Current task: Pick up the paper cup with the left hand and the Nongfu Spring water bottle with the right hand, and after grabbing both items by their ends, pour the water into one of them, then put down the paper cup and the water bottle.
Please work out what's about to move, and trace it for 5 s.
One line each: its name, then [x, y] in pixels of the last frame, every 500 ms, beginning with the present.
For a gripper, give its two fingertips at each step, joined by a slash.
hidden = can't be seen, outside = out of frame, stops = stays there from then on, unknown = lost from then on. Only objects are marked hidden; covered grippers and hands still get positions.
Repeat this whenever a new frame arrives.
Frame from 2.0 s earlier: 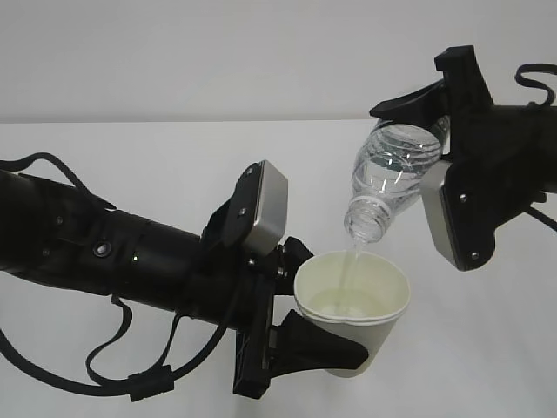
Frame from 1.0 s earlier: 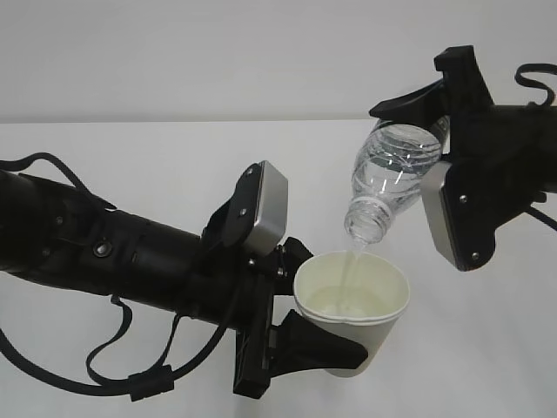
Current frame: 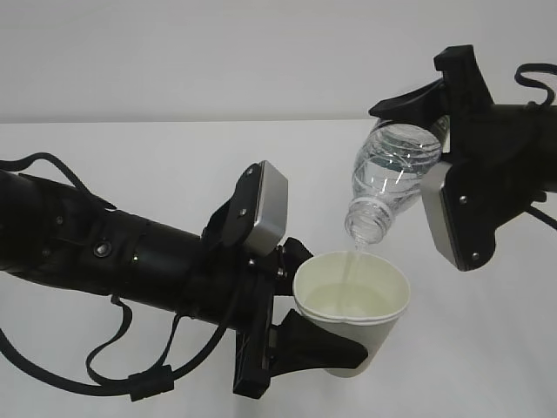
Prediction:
white paper cup: [351, 312] [351, 312] [351, 312] [351, 312] [351, 312] [351, 312] [351, 308] [352, 302] [352, 299] [351, 295] [350, 293]
clear water bottle with green label: [400, 162] [400, 159] [400, 158] [399, 157] [399, 156] [398, 153] [396, 150] [393, 142] [393, 119] [404, 90] [421, 80]
robot's left gripper: [353, 302]/[360, 350] [353, 302]/[360, 350] [353, 303]/[360, 351] [353, 303]/[360, 350] [353, 303]/[360, 350] [353, 303]/[360, 350] [353, 298]/[361, 345] [353, 295]/[362, 340] [353, 288]/[364, 333] [352, 288]/[363, 332] [350, 285]/[361, 328]
robot's right gripper: [391, 156]/[379, 114] [392, 152]/[380, 110] [391, 151]/[379, 109] [390, 150]/[378, 108] [390, 149]/[378, 107] [390, 147]/[379, 104] [387, 145]/[377, 101] [379, 143]/[374, 96] [377, 135]/[380, 84] [384, 111]/[402, 60] [398, 111]/[424, 64]

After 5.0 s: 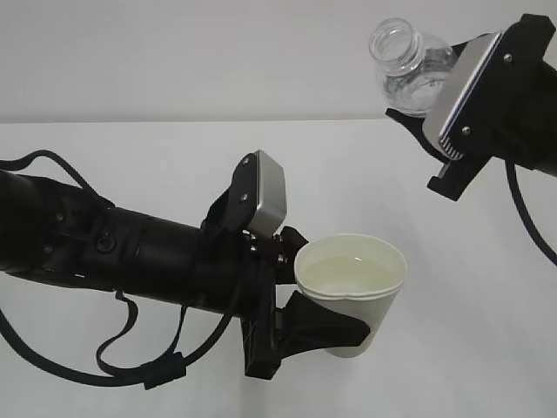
white paper cup: [350, 293] [349, 288] [348, 280] [346, 272] [334, 257] [307, 218] [290, 200] [282, 191] [257, 169] [216, 155] [181, 158]
clear water bottle with green label: [421, 80] [446, 83] [476, 93] [508, 106] [508, 121] [513, 125] [525, 127] [523, 143] [520, 147] stops
robot's left gripper: [350, 285]/[361, 328] [349, 279]/[362, 320] [349, 275]/[363, 316] [346, 267]/[362, 304] [334, 253]/[351, 287] [309, 218]/[328, 246] [287, 197]/[308, 221] [285, 197]/[305, 220] [258, 170]/[283, 189] [209, 151]/[235, 166] [170, 157]/[196, 168]
robot's right gripper: [398, 111]/[424, 64] [411, 108]/[444, 68] [445, 135]/[488, 104] [464, 133]/[509, 109] [459, 145]/[502, 127] [463, 149]/[506, 136] [478, 145]/[522, 135] [478, 169]/[520, 162] stops

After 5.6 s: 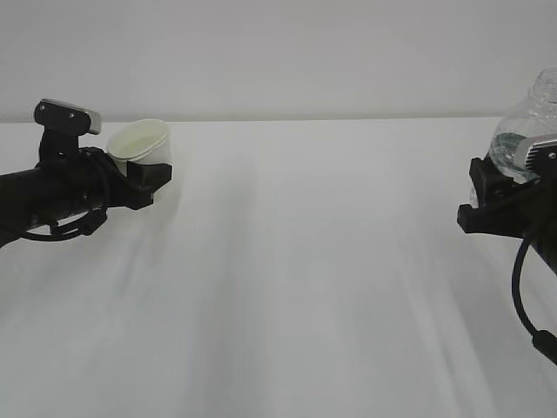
white paper cup: [142, 161] [110, 161] [97, 170] [77, 175] [74, 171] [73, 170] [74, 177] [74, 181] stops
robot's left gripper: [140, 163]/[166, 170] [110, 166]/[137, 170] [93, 173]/[120, 176] [75, 179]/[103, 181] [69, 176]/[98, 178] [66, 174]/[95, 175] [68, 184]/[96, 185] [66, 185]/[98, 186] [62, 185]/[100, 187] [60, 204]/[98, 205] [44, 209]/[85, 209]
robot's right gripper: [477, 169]/[519, 162] [477, 169]/[519, 162] [473, 169]/[515, 162] [471, 169]/[512, 162] [469, 169]/[510, 162] stops

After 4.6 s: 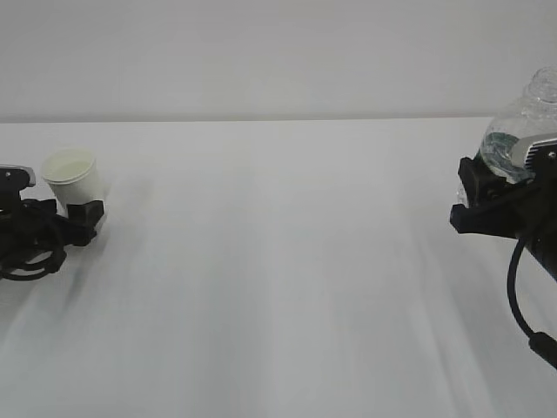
clear water bottle with green label: [510, 145] [510, 145] [513, 148] [516, 152] [495, 161] [467, 160] [444, 170] [439, 172] stops
robot's left gripper: [57, 205]/[96, 206] [40, 208]/[81, 208] [25, 182]/[68, 183] [69, 169]/[112, 174] [71, 169]/[114, 174] [69, 169]/[111, 173] [66, 168]/[108, 172] stops
robot's right gripper: [466, 169]/[507, 162] [466, 169]/[507, 162] [474, 167]/[514, 164] [474, 174]/[514, 172] [453, 180]/[491, 177] [431, 176]/[466, 173] [412, 186]/[445, 183] [401, 188]/[431, 185] [412, 185]/[442, 183] [411, 182]/[445, 180] [407, 180]/[450, 177]

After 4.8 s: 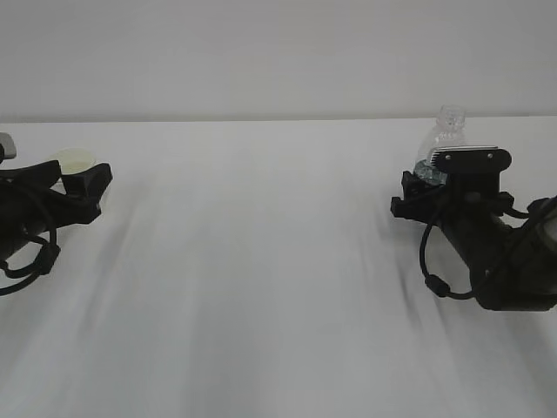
robot's left gripper: [63, 168]/[104, 171] [63, 168]/[104, 171] [59, 159]/[101, 164] [46, 147]/[90, 152] [16, 118]/[64, 124] outside/[14, 81] outside outside outside stops
robot's right gripper: [408, 181]/[449, 178] [410, 179]/[455, 176] [420, 191]/[466, 186] [433, 204]/[481, 198] [449, 206]/[500, 200] [470, 186]/[525, 181] [487, 155]/[545, 151] [512, 136]/outside [552, 119]/outside outside outside

